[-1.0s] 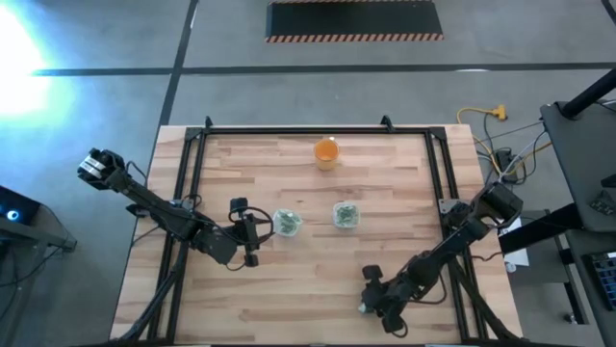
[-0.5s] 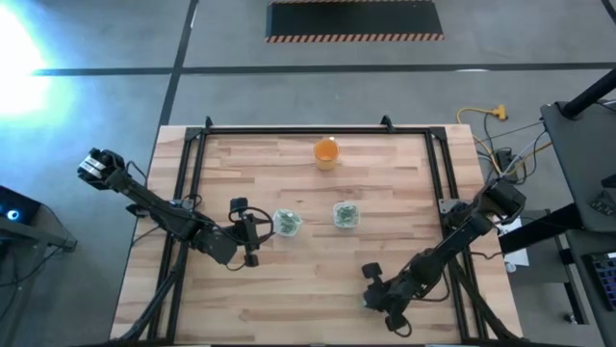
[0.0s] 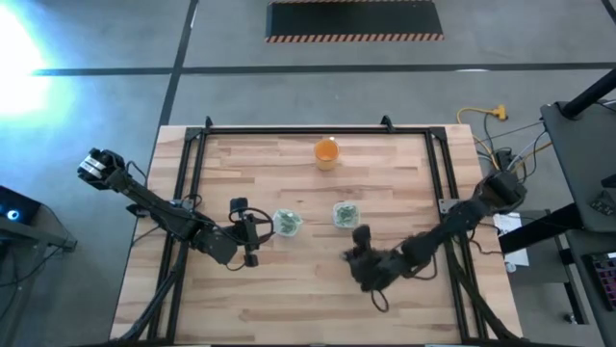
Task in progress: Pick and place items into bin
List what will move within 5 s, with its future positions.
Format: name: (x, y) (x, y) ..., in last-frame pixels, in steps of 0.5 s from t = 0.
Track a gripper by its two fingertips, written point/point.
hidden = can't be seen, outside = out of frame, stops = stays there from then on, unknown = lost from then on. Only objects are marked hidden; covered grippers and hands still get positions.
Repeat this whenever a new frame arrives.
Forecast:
small pale green packet: (346, 257) (345, 233) (345, 214) stops
robot's left gripper: (272, 221)/(274, 230) (271, 221)/(273, 230) (271, 221)/(273, 230) (271, 221)/(273, 230) (280, 221)/(281, 231) (289, 201)/(291, 211) (282, 187)/(283, 197) (256, 190)/(257, 199) (249, 191)/(250, 201) (243, 194)/(244, 203) (244, 202)/(245, 211)
robot's right gripper: (342, 257)/(342, 256) (345, 209)/(345, 207) (347, 212)/(347, 210) (347, 214)/(348, 207) (349, 215)/(350, 206) (367, 227)/(365, 217) (381, 214)/(381, 204) (392, 211)/(392, 202) (394, 207)/(394, 198) (390, 210)/(390, 202) (388, 211)/(388, 203)

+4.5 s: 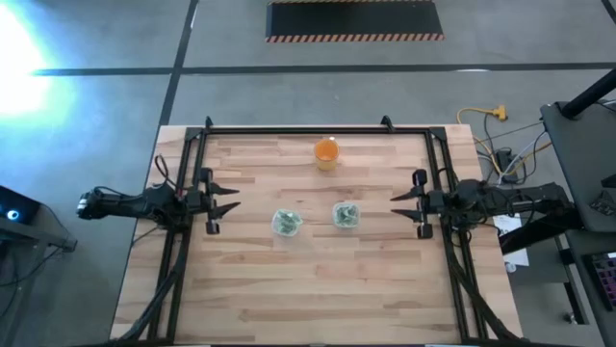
robot's left gripper: (243, 194)/(244, 203) (244, 202)/(245, 211) stops

